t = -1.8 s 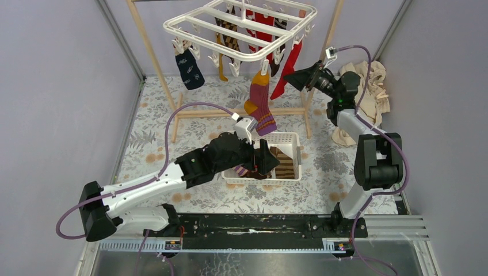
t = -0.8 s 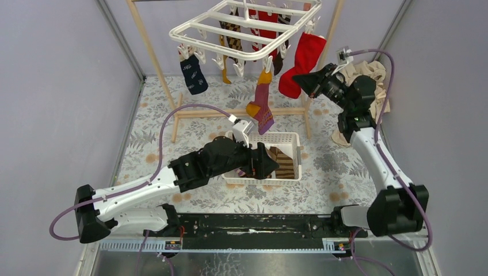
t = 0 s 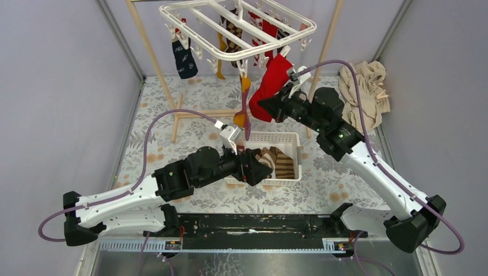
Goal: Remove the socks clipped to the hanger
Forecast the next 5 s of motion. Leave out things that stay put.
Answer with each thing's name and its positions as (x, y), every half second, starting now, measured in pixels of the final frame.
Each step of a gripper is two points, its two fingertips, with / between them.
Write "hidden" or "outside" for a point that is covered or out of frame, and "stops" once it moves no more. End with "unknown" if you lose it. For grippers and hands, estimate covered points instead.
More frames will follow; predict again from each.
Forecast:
plain red sock: (270, 88) (235, 99) (241, 101) (248, 103) (254, 103) (263, 99) (265, 102) (261, 103) (258, 103) (255, 100) (249, 94)
brown sock with striped cuff: (281, 50) (294, 78) (293, 80) (292, 82) (288, 84) (295, 80) (288, 79) (287, 81) (286, 83) (286, 82) (289, 77)
robot's left gripper: (256, 160)/(272, 169) (248, 160)/(264, 168) (246, 161)/(263, 169) (249, 159)/(267, 167) (244, 146)/(263, 151) (244, 138)/(262, 143) (250, 137)/(267, 142) (247, 134)/(265, 140) (252, 129)/(259, 131) (256, 127)/(257, 127) (243, 114)/(243, 114)
robot's right gripper: (259, 101)/(259, 101) (225, 109)/(225, 109) (229, 111)/(229, 111) (248, 116)/(248, 116) (250, 117)/(250, 117) (259, 112)/(259, 112) (260, 116)/(260, 116) (255, 120)/(255, 120) (254, 121)/(254, 121) (252, 121)/(255, 119) (258, 111)/(264, 107)

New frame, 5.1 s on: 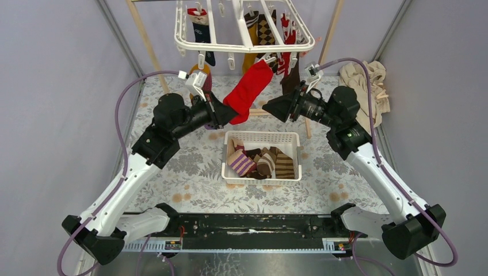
plain red sock: (247, 92) (242, 91) (243, 93) (244, 96) (246, 95) (248, 95) (251, 95) (251, 95) (258, 97) (265, 101) (270, 101)
robot's left gripper: (239, 110)/(239, 110) (230, 109)/(231, 109) (233, 113)/(233, 113) (234, 116)/(234, 116) (235, 113)/(235, 112) (235, 112)/(235, 111) (236, 112)/(236, 112) (236, 110)/(236, 110) (245, 117)/(245, 117) (256, 127)/(256, 127) (265, 125)/(265, 125)
robot's right gripper: (263, 106)/(268, 101) (272, 84)/(276, 80) (271, 72)/(274, 69) (268, 64)/(271, 59) (266, 67)/(268, 60) (268, 61)/(269, 54) (271, 58)/(272, 53) (271, 68)/(275, 62) (273, 94)/(280, 92) (265, 116)/(271, 114) (263, 126)/(264, 126)

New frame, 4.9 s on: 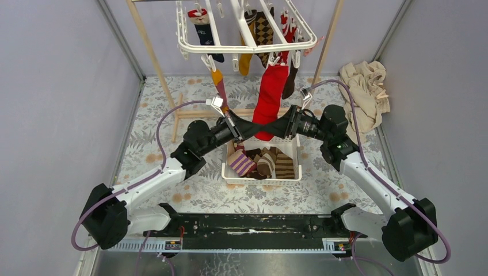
plain red sock: (270, 101) (270, 101) (270, 102) (269, 102) (268, 103) (268, 104) (267, 106) (267, 107) (266, 109) (269, 118) (271, 141)
robot's left gripper: (265, 125)/(265, 125) (250, 127)/(259, 122) (242, 135)/(254, 131) (250, 129)/(269, 130) (256, 107)/(280, 115) (250, 73)/(273, 82) (259, 63)/(278, 73) (263, 59)/(278, 65) (264, 58)/(278, 64) (267, 57)/(271, 58) (260, 57)/(270, 60)
robot's right gripper: (262, 127)/(265, 126) (265, 124)/(265, 124) (265, 127)/(265, 127) (265, 127)/(265, 127) (265, 128)/(265, 128) (265, 128)/(265, 128) (265, 129)/(265, 129) (264, 132)/(264, 132) (264, 133)/(264, 133) (264, 135)/(264, 135) (265, 144)/(265, 144)

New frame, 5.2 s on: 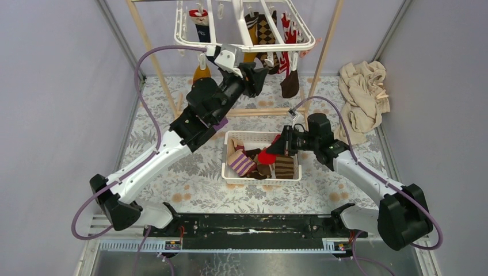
plain red sock: (271, 152) (277, 158) (280, 163) stops
brown sock with striped cuff: (291, 77) (291, 76) (290, 74) (292, 75) (292, 74) (298, 73) (305, 80) (300, 92) (287, 107) (257, 115) (256, 108)
white clip hanger: (241, 18) (242, 19) (242, 19) (242, 19) (242, 19) (242, 19) (242, 19) (239, 22) (234, 26) (234, 28) (239, 28)
robot's left gripper: (254, 62)/(266, 66) (235, 76)/(251, 81) (221, 89)/(244, 94) (214, 106)/(234, 111) (219, 120)/(237, 125) (225, 131)/(243, 137) (223, 132)/(240, 139) (229, 137)/(246, 143) stops
robot's right gripper: (267, 151)/(267, 151) (272, 139)/(283, 137) (281, 116)/(295, 117) (281, 90)/(295, 91) (280, 78)/(295, 81) (291, 73)/(291, 73) (303, 78)/(303, 78) (305, 93)/(305, 93) (282, 113)/(282, 113) (246, 121)/(246, 121) (243, 125)/(243, 125)

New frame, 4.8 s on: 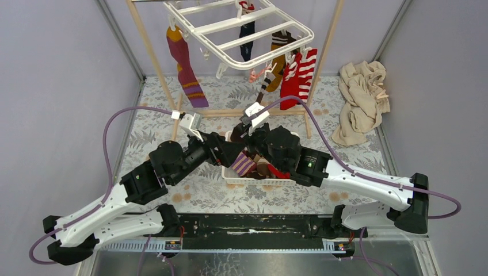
brown sock with striped cuff: (250, 112) (264, 104) (262, 108) (264, 110) (271, 109) (278, 107) stops
robot's left gripper: (227, 138)/(245, 145) (229, 139)/(248, 145) (232, 138)/(251, 145) (233, 137)/(253, 144) (245, 133)/(265, 141) (263, 131)/(272, 135) (274, 122)/(274, 122) (273, 120)/(273, 120) (269, 116)/(269, 116) stops
robot's right gripper: (240, 125)/(240, 125) (260, 111)/(260, 111) (254, 118)/(254, 118) (252, 124)/(252, 124) (262, 119)/(262, 119) (271, 119)/(271, 119) (275, 123)/(275, 123) (283, 113)/(289, 113) (292, 84)/(305, 82) (288, 62)/(301, 60) (286, 52)/(298, 50)

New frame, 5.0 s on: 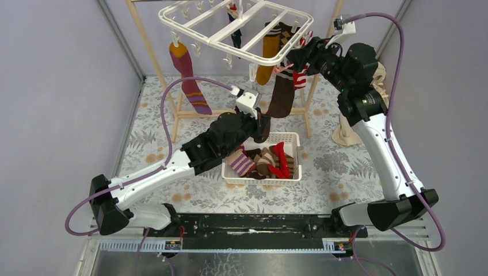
brown sock with striped cuff: (278, 104) (277, 104) (278, 104) (277, 104) (271, 116) (264, 129) (260, 147) (269, 152) stops
robot's left gripper: (269, 115)/(269, 115) (269, 115)/(269, 115) (268, 115)/(268, 115) (268, 115)/(268, 115) (267, 115)/(267, 115) (265, 119)/(265, 119) (263, 134)/(263, 134) (271, 142)/(272, 142) (264, 135)/(282, 142) (250, 124)/(270, 130) (237, 137)/(257, 141)
robot's right gripper: (286, 52)/(298, 50) (274, 58)/(286, 55) (277, 53)/(289, 52) (279, 52)/(287, 51) (280, 52)/(286, 51) (278, 67)/(292, 66) (282, 99)/(298, 97) (289, 114)/(306, 113) (292, 115)/(308, 116) (290, 116)/(305, 117) (284, 93)/(298, 94)

